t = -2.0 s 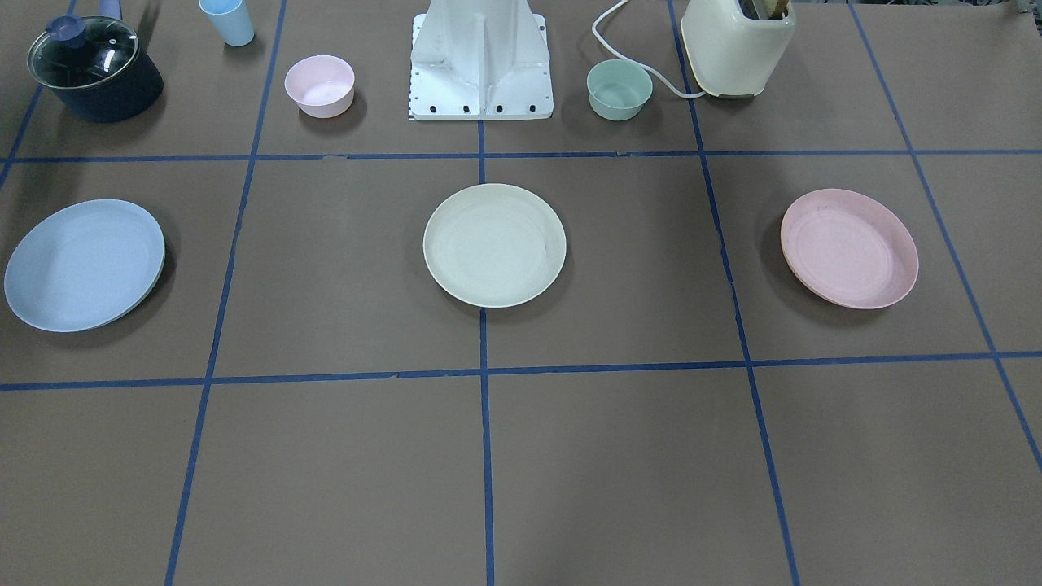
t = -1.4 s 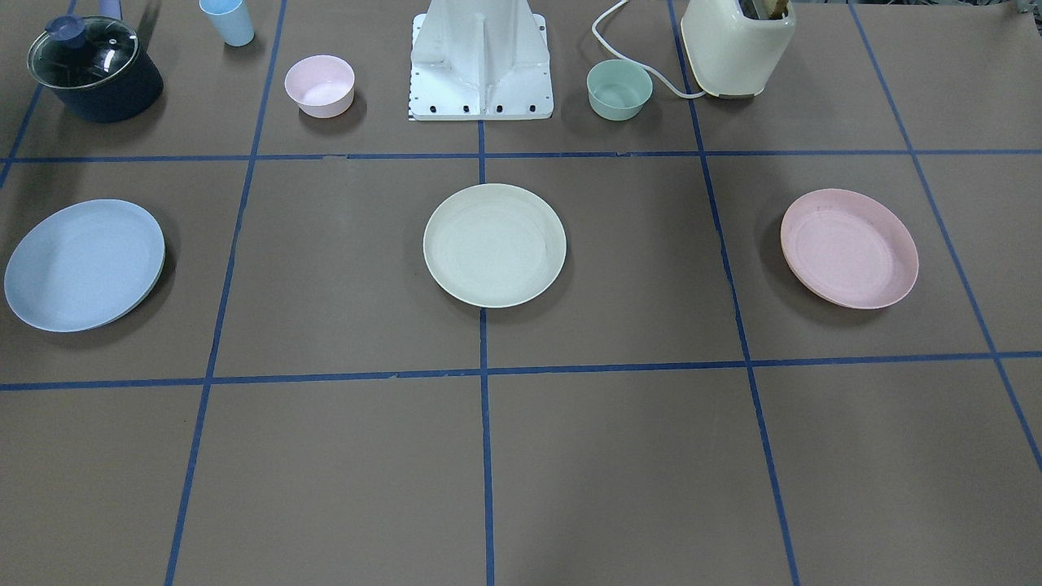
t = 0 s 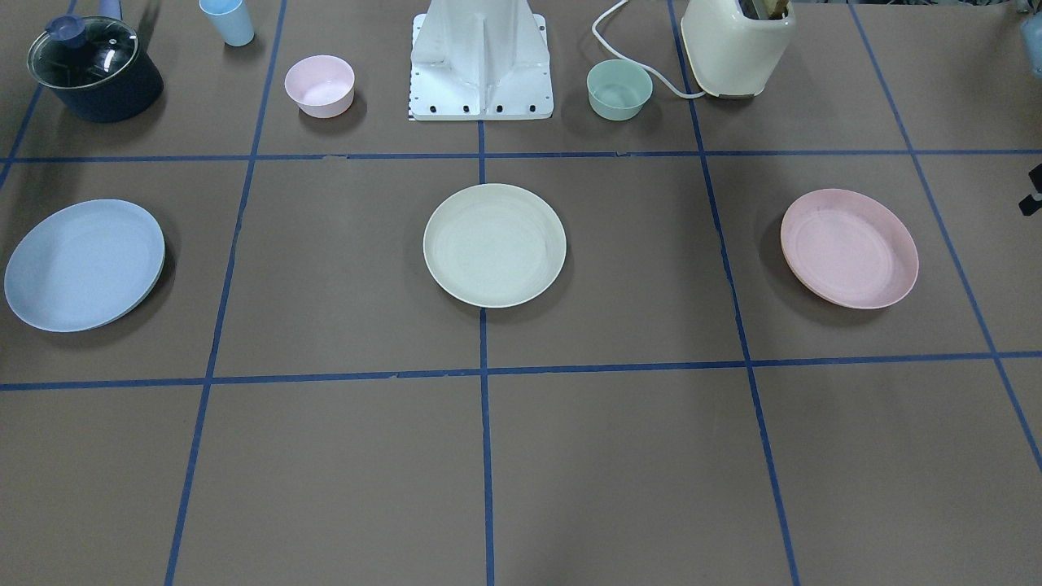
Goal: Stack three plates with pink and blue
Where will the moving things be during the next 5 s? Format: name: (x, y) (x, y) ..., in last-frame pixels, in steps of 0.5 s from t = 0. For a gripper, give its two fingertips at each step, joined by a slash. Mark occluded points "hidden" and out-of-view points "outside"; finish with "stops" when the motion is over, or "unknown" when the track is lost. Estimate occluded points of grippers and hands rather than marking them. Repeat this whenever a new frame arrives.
pink plate: (848, 247) (848, 247) (848, 247) (848, 247) (847, 247) (846, 247) (825, 250) (784, 254) (705, 243) (614, 226) (523, 209)
robot's left gripper: outside/(1023, 212) (1015, 252)/(961, 242) (945, 253)/(897, 244) (933, 255)/(887, 246) (928, 257)/(888, 249) (911, 256)/(885, 250) (893, 251)/(889, 250) (854, 255)/(852, 254) (759, 231)/(756, 230) (621, 210)/(619, 210) (583, 207)/(581, 206)

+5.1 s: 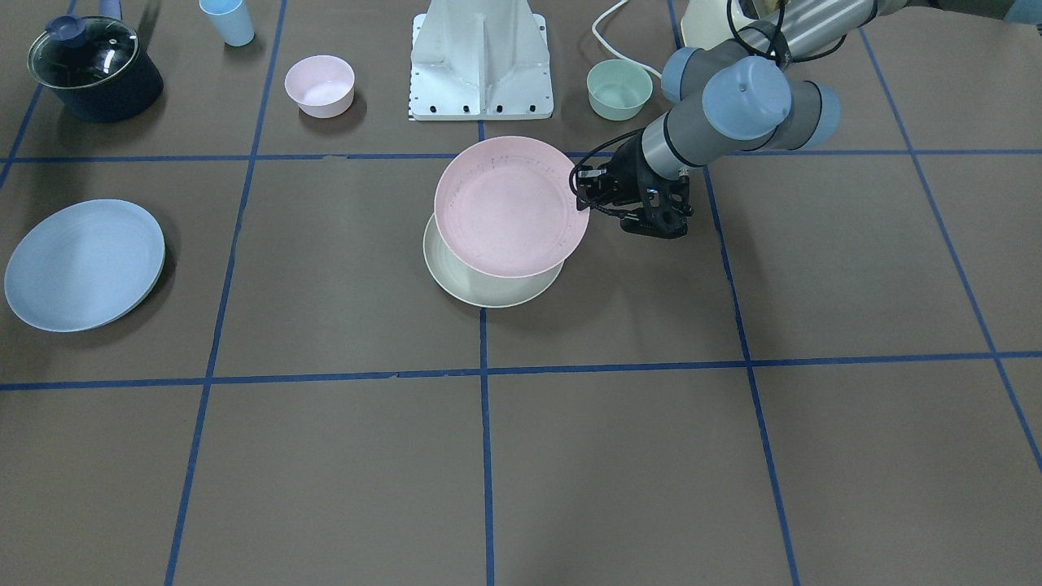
pink plate: (511, 207) (502, 215) (498, 230) (495, 240) stops
robot's left gripper: (581, 207)/(578, 207) (570, 214)/(567, 214) (565, 219)/(563, 218) (579, 226)/(548, 219) (595, 226)/(557, 215) (623, 238)/(585, 230) stops
robot's right gripper: outside outside outside outside outside outside (5, 259)/outside (23, 262)/outside (28, 264)/outside (31, 265)/outside (19, 271)/(16, 272)

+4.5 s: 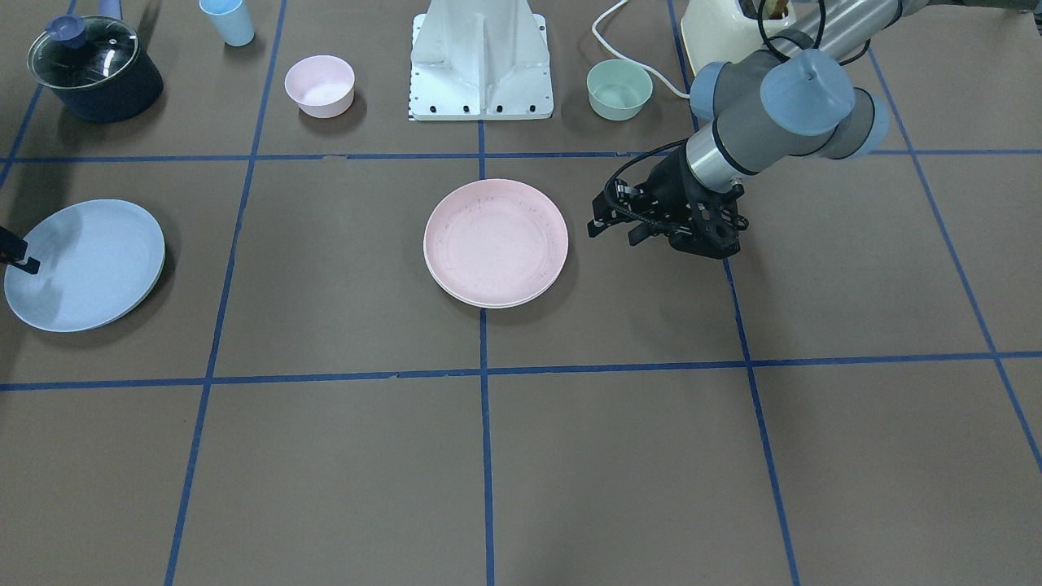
blue plate: (85, 265) (98, 270) (141, 276) (266, 284) (363, 273) (434, 245) (491, 225) (494, 233) stops
robot's left gripper: (627, 241)/(589, 233) (628, 241)/(590, 233) (633, 244)/(595, 235) (682, 254)/(645, 244) (712, 266)/(674, 255) (738, 278)/(699, 266) (741, 278)/(701, 267) (740, 277)/(700, 266) (740, 278)/(700, 267) (766, 275)/(726, 263) (880, 266)/(837, 250)
robot's right gripper: (31, 265)/outside (19, 271)/(16, 272) (39, 274)/(37, 274) (156, 285)/(154, 286) (350, 252)/(347, 252) (414, 219)/(412, 219) (424, 214)/(422, 214) (429, 217)/(427, 217) (438, 220)/(417, 219) (399, 244)/(351, 240) (241, 280)/(187, 280)

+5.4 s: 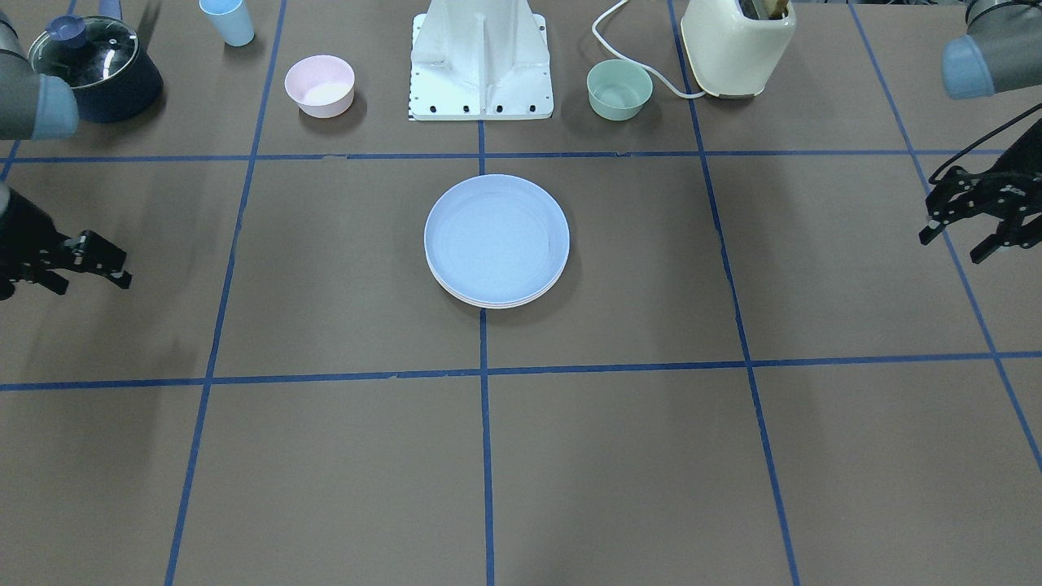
robot's left gripper: (970, 259)/(922, 242) outside/(988, 222) outside/(1022, 209) outside/(1030, 209) outside/(1033, 210) outside/(1039, 219) outside/(1040, 221) outside stops
robot's right gripper: (126, 283)/(65, 288) outside outside outside outside outside outside outside outside outside outside

